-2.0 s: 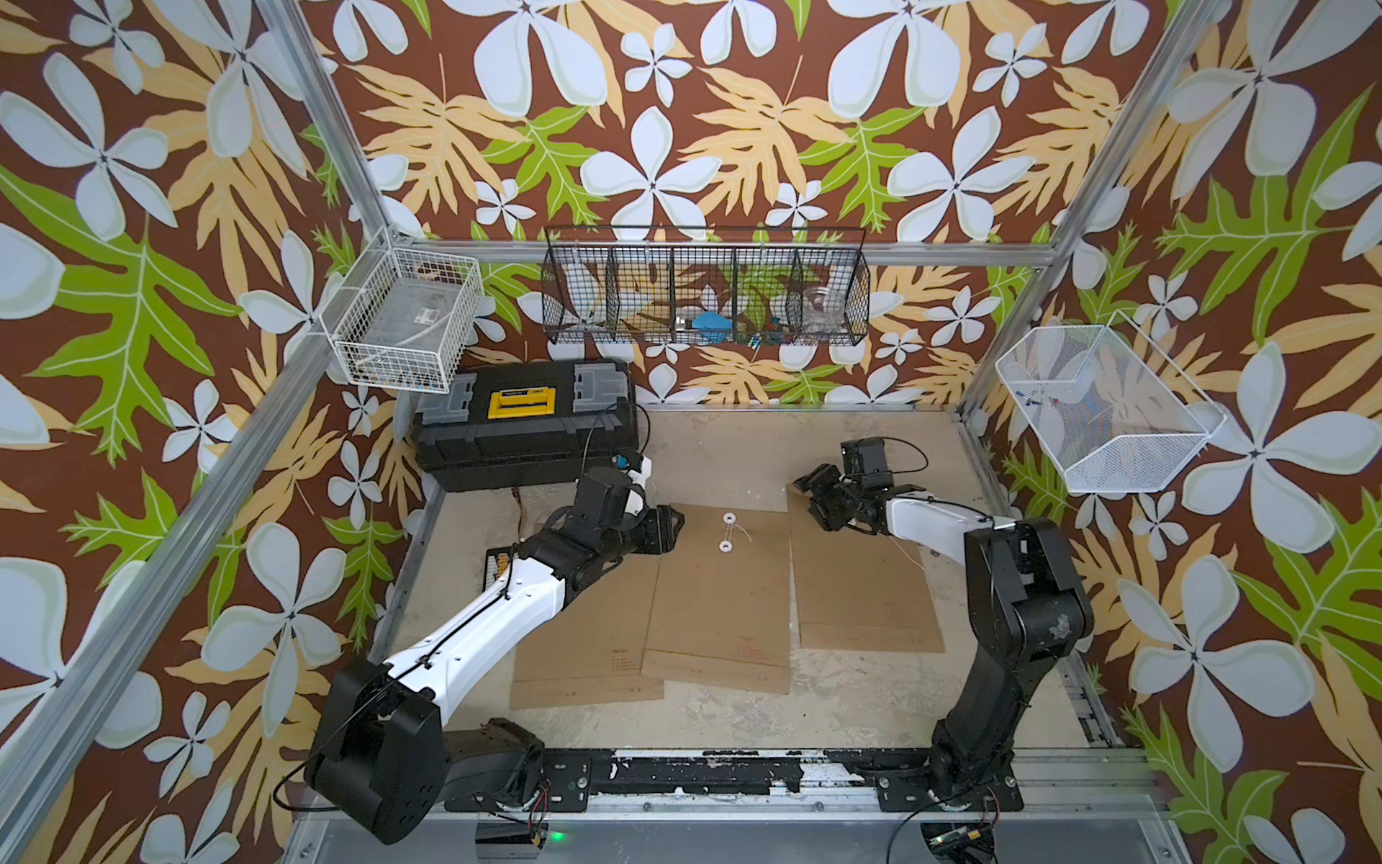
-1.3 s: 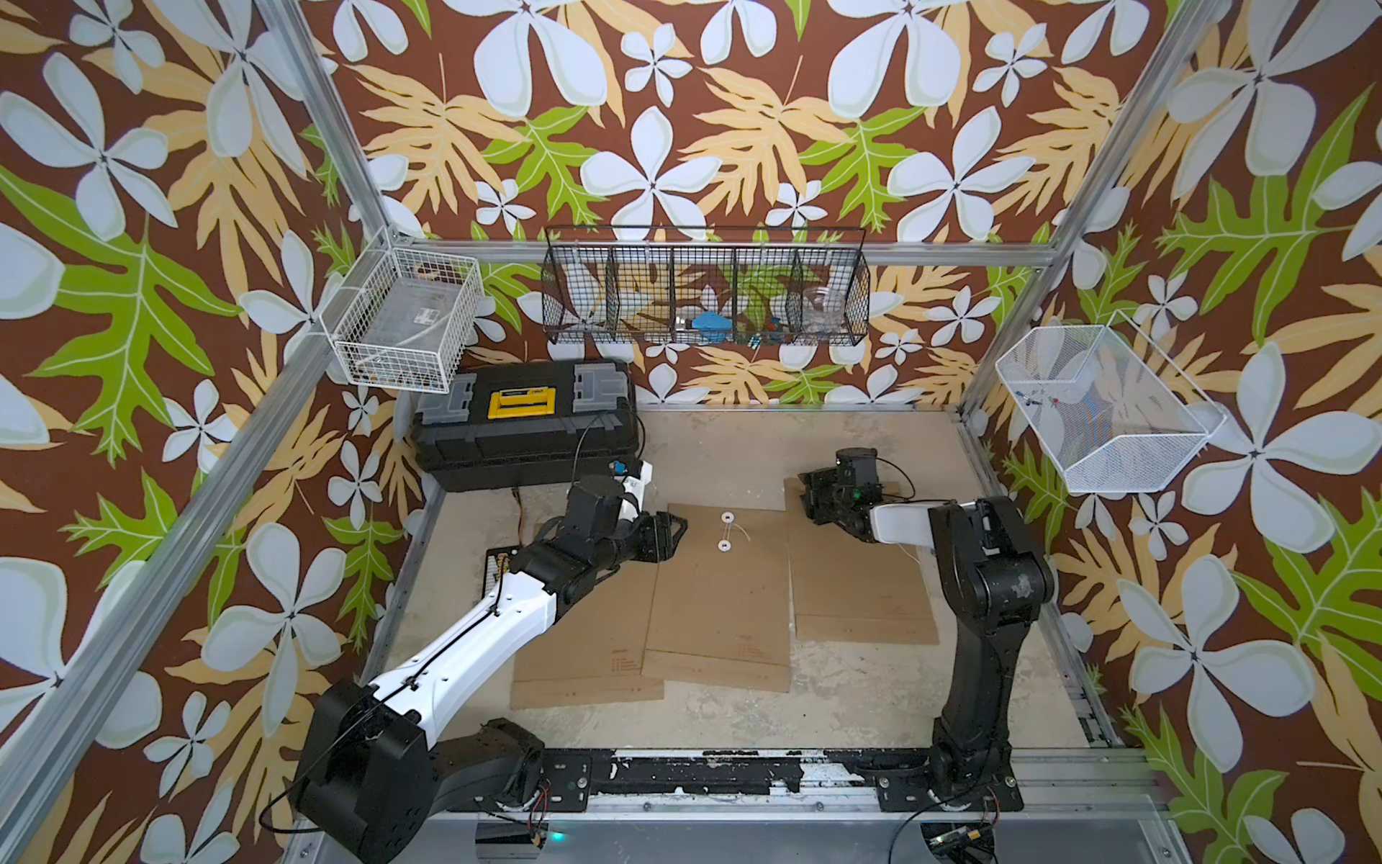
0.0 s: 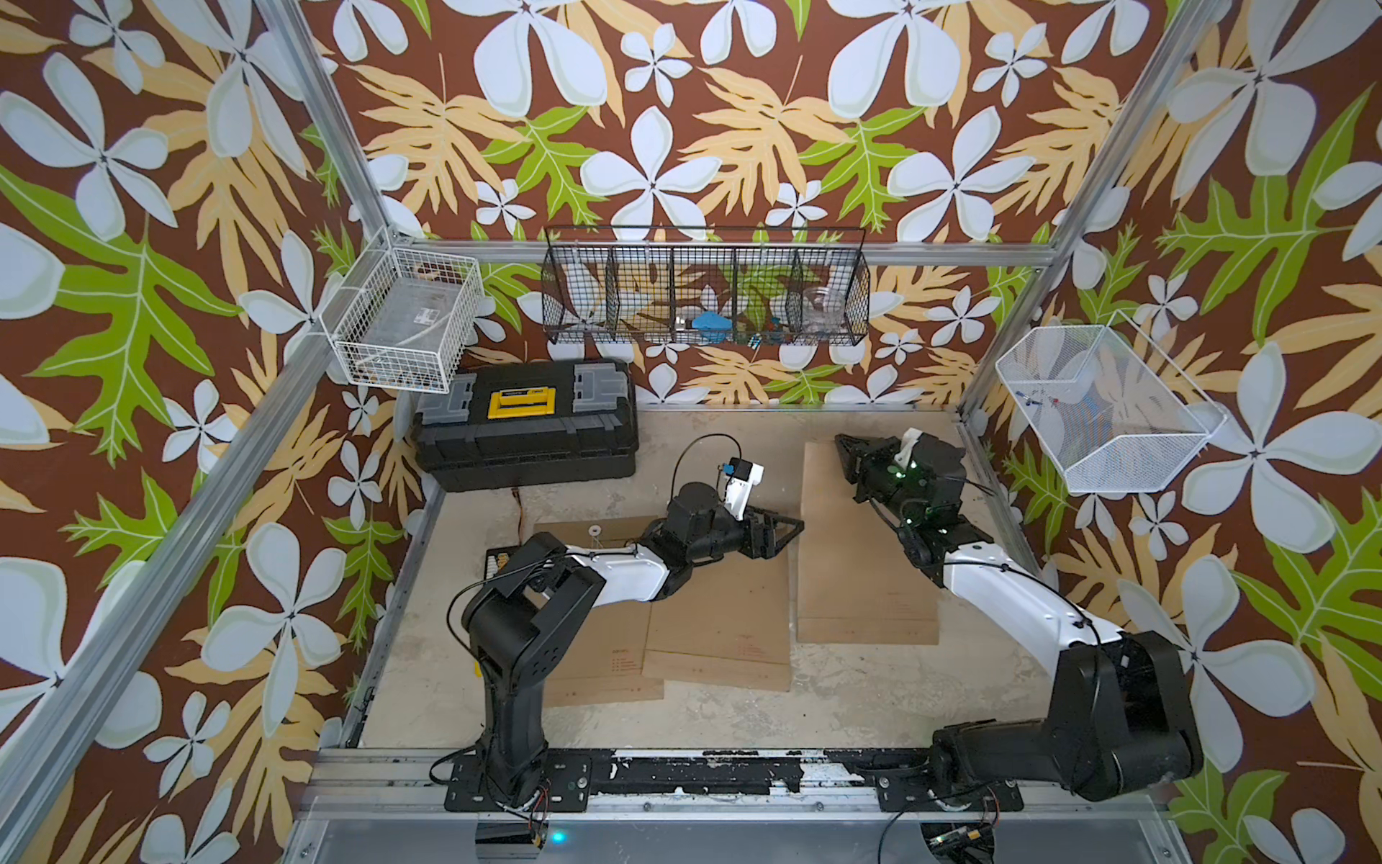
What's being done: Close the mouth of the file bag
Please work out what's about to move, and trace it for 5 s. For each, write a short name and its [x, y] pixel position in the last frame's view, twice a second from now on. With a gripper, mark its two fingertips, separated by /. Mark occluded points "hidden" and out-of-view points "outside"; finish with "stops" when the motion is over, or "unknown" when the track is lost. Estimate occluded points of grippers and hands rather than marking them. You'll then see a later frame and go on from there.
brown paper file bag with string closure: [866, 544] [863, 543] [841, 510] [775, 469] [741, 457] stops
robot's left gripper: [777, 515]/[800, 524] [815, 523]/[827, 527] [814, 497]/[815, 497] [750, 447]/[751, 448] [705, 451]/[706, 451] [706, 456]/[707, 457] [715, 462]/[716, 463] stops
robot's right gripper: [838, 436]/[838, 437] [835, 441]/[834, 443] [835, 427]/[831, 442] [846, 428]/[857, 436] [803, 511]/[819, 507] [788, 511]/[801, 503] [773, 514]/[784, 506] [770, 507]/[776, 502] [754, 520]/[755, 519] [720, 545]/[721, 545] [700, 551]/[700, 550]

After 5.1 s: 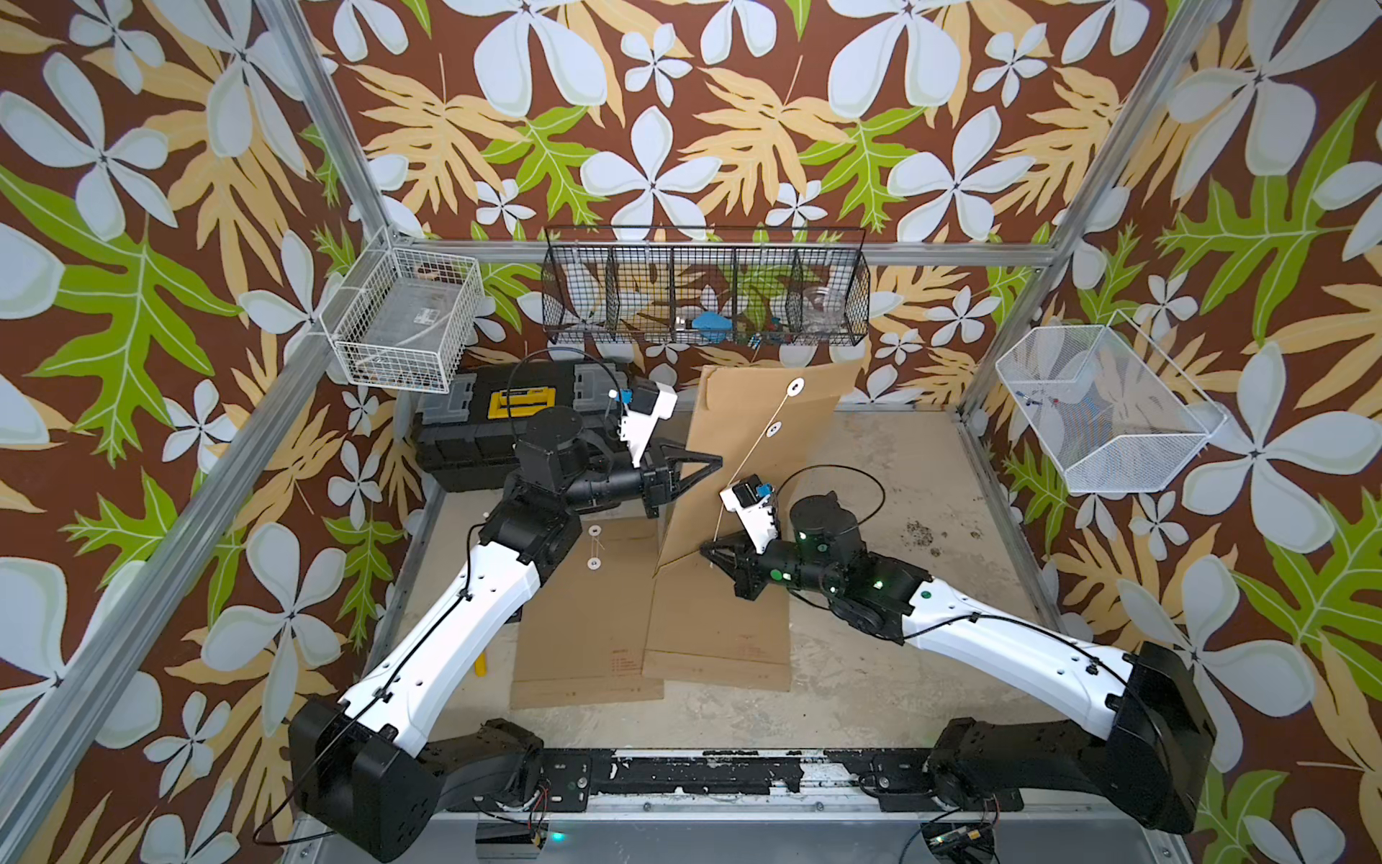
brown paper file bag with string closure: [749, 458] [743, 460] [742, 468] [741, 476] [741, 484] [743, 484] [743, 486] [744, 484] [746, 486] [744, 490] [749, 509]
robot's left gripper: [720, 460]/[721, 461] [721, 465]/[721, 466] [709, 466]/[709, 466] [705, 474]/[706, 474] [704, 476]/[704, 477] [704, 477]/[704, 477] [704, 476]/[705, 477] [704, 469]/[705, 470] [704, 477]/[705, 478] [704, 473]/[704, 474] [713, 498]/[713, 499]
robot's right gripper: [701, 551]/[702, 549] [731, 534]/[732, 533] [781, 507]/[783, 507] [814, 480]/[815, 480] [835, 465]/[836, 465] [860, 452]/[861, 452] [872, 438]/[873, 438] [853, 448]/[854, 448] [865, 438]/[866, 438] [872, 437]/[873, 437] [871, 398]/[872, 398]

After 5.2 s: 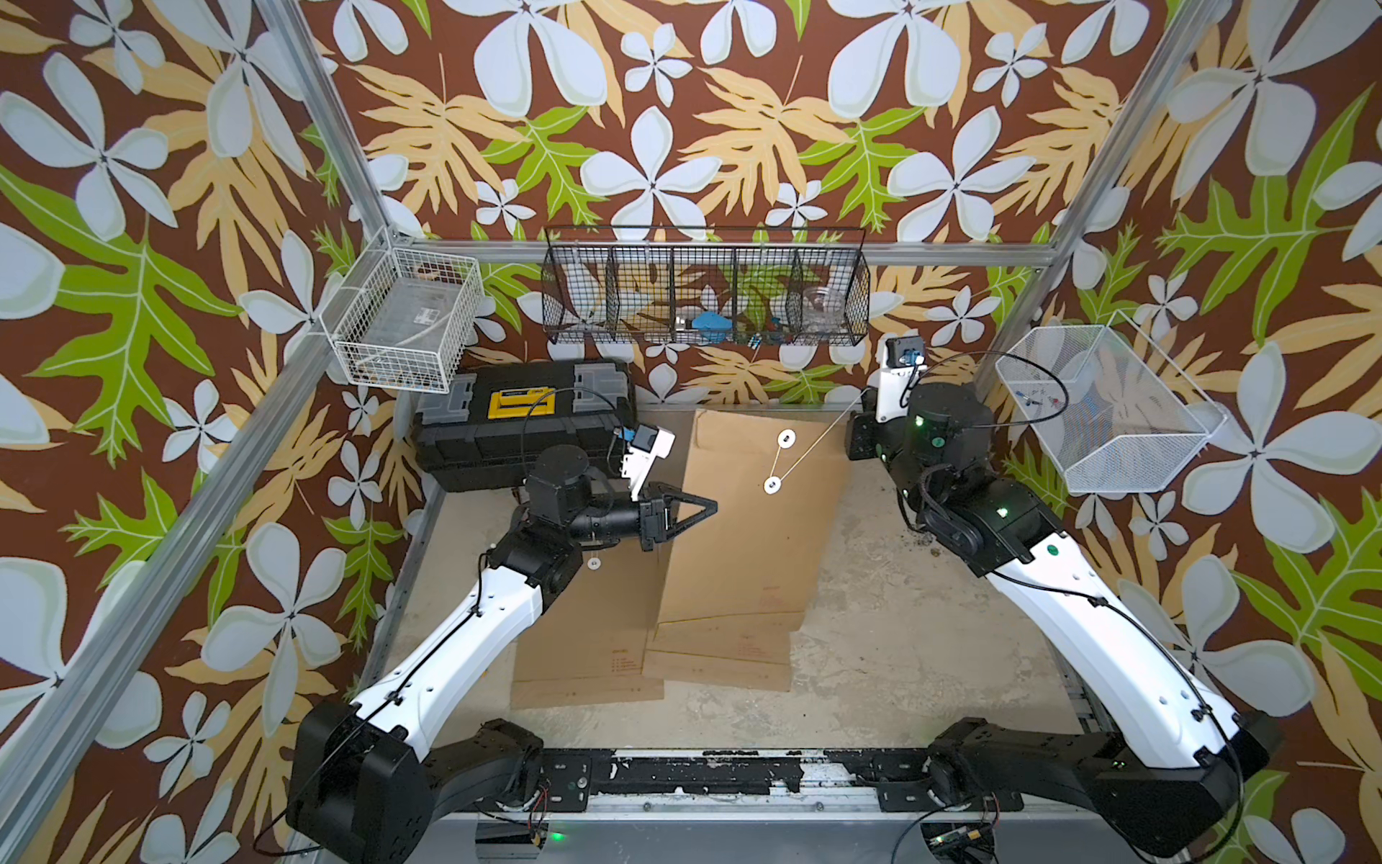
robot's right gripper: [864, 390]/[866, 390] [835, 382]/[837, 382] [780, 397]/[782, 397] [756, 442]/[758, 441] [774, 468]/[776, 468] [790, 471]/[791, 471] [827, 454]/[829, 454] [836, 433]/[838, 433] [814, 459]/[816, 459] [815, 431]/[817, 431] [823, 434]/[824, 434]

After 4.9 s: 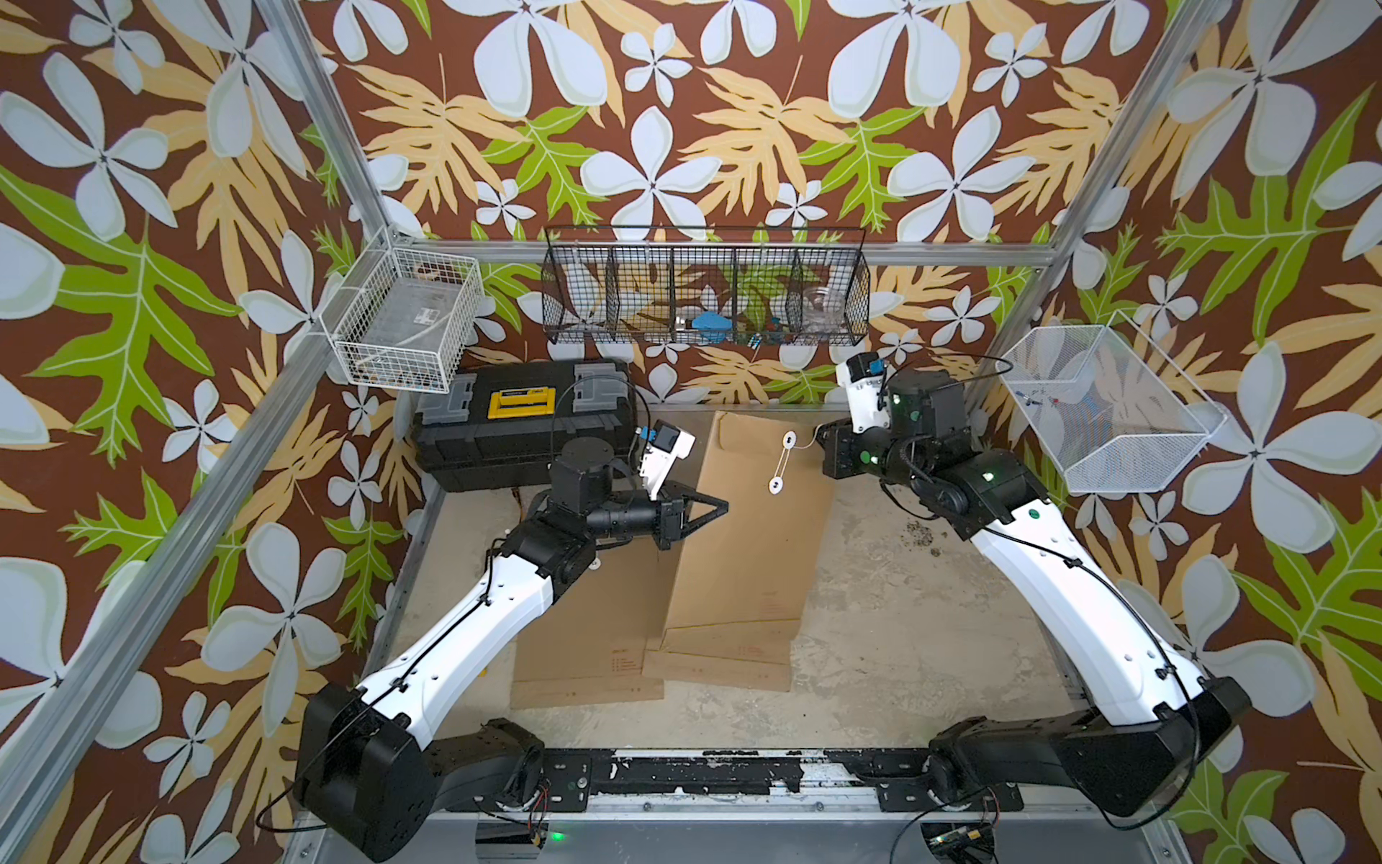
robot's right gripper: [816, 432]/[817, 432] [819, 422]/[820, 422] [782, 427]/[784, 426] [807, 437]/[809, 436] [790, 453]/[791, 453] [773, 478]/[774, 478] [780, 472]/[781, 472] [798, 457]/[798, 457] [797, 466]/[798, 466] [799, 461]/[799, 461] [809, 454]/[810, 453]

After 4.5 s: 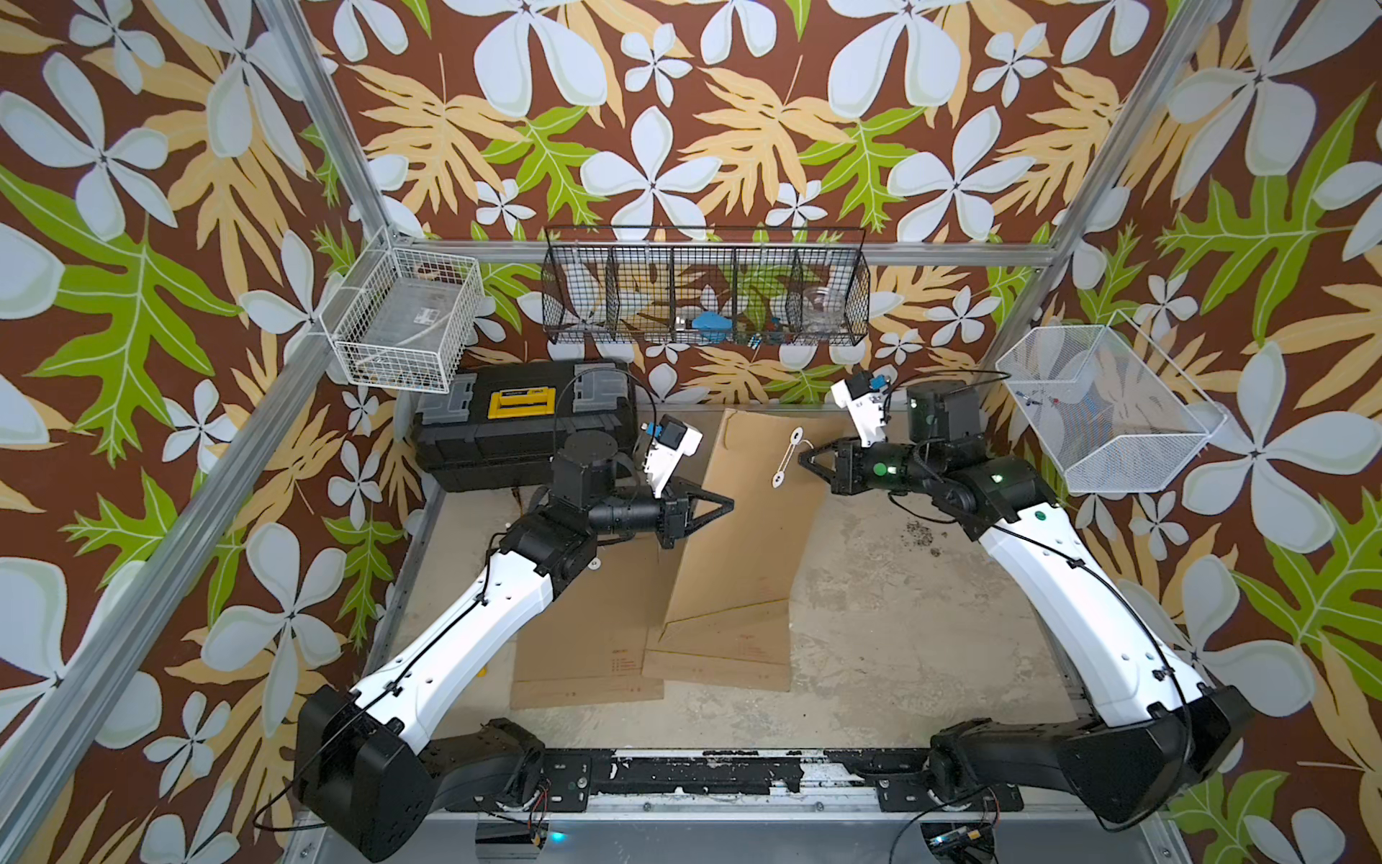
brown paper file bag with string closure: [745, 512] [738, 519] [733, 529] [726, 536] [730, 536] [734, 525] [752, 527] [771, 529] [820, 556] [870, 583] [888, 595]
robot's left gripper: [731, 503]/[731, 503] [725, 510]/[726, 511] [729, 525]/[729, 526] [732, 527]/[733, 528] [733, 528]/[734, 529] [733, 517]/[733, 518] [733, 504]/[734, 505] [747, 507]/[748, 507] [834, 540]/[835, 540] [840, 554]/[852, 551] [753, 549]/[788, 557]
robot's right gripper: [799, 459]/[800, 459] [809, 454]/[810, 454] [805, 459]/[806, 459] [790, 468]/[791, 468] [785, 460]/[786, 459] [770, 486]/[771, 486] [777, 496]/[783, 495] [842, 429]/[854, 431] [855, 419]/[870, 423] [851, 439]/[868, 442] [847, 443]/[879, 449]

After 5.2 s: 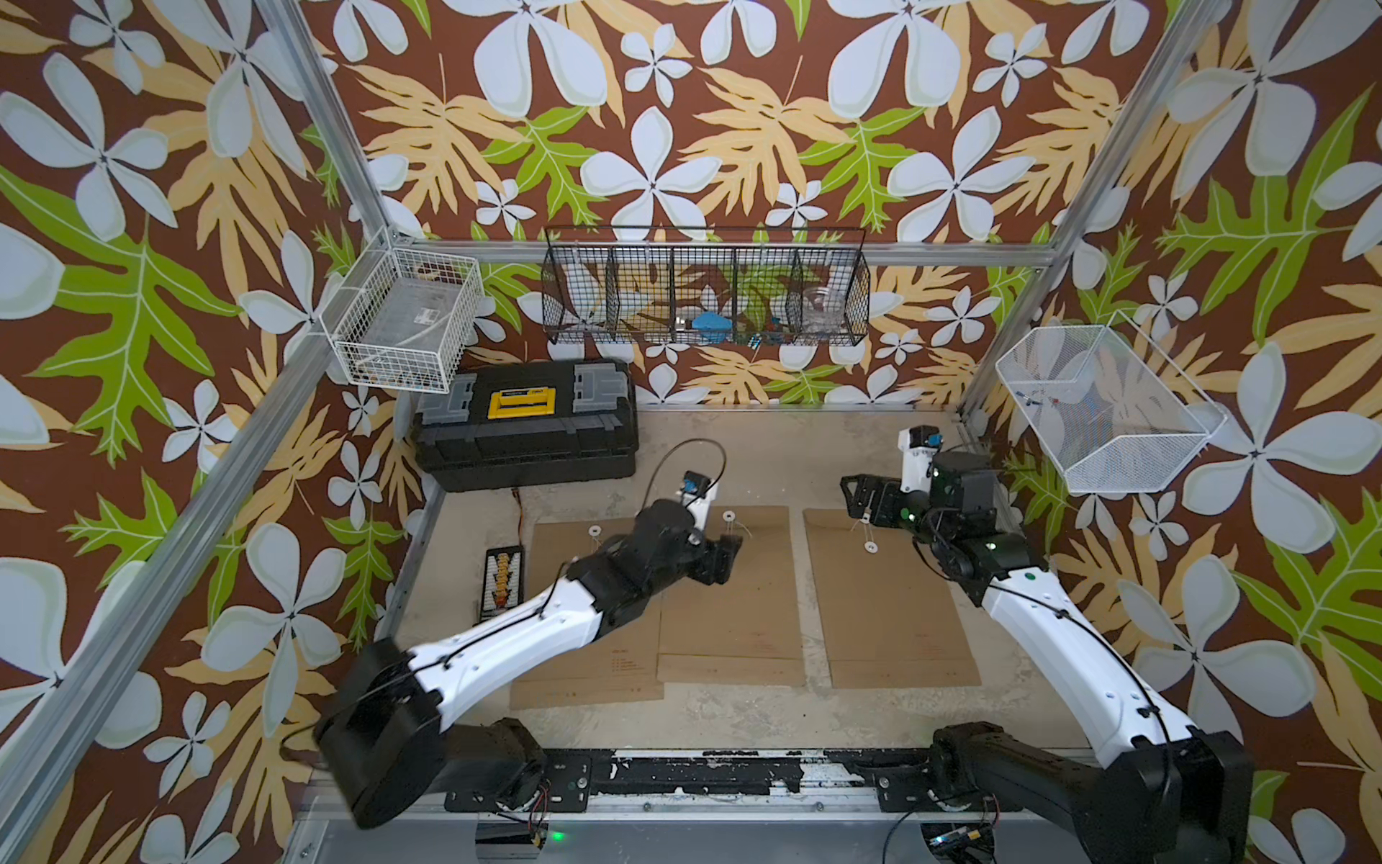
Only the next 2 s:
robot's left gripper: [699, 528]/[739, 543] [499, 537]/[546, 521] [507, 550]/[561, 538] [502, 537]/[556, 524] [515, 529]/[569, 521]
robot's right gripper: [844, 480]/[893, 486] [886, 526]/[943, 534] stops

